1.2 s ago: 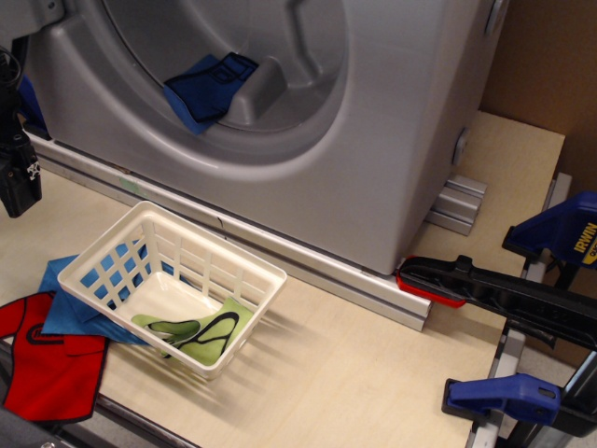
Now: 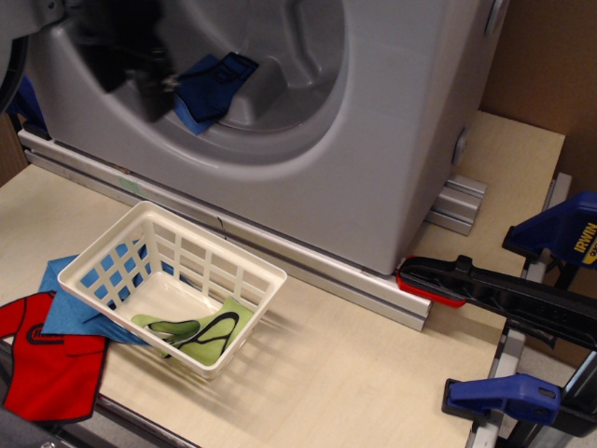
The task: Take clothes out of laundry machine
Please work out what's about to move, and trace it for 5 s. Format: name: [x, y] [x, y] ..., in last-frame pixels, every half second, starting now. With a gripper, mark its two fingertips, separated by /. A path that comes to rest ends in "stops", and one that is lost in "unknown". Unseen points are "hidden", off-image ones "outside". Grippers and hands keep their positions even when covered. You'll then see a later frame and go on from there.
dark blue cloth with black trim: [209, 91] [210, 92] [210, 93] [181, 112] [132, 143] [118, 218] [127, 265] [125, 285] stops
black robot gripper: [107, 88]/[153, 119] [141, 95]/[172, 116] [176, 103]/[191, 113] [156, 120]/[166, 126] [102, 144]/[111, 150] [85, 224]/[94, 230] [94, 270]/[104, 276] [84, 255]/[116, 276] [82, 239]/[135, 268] stops

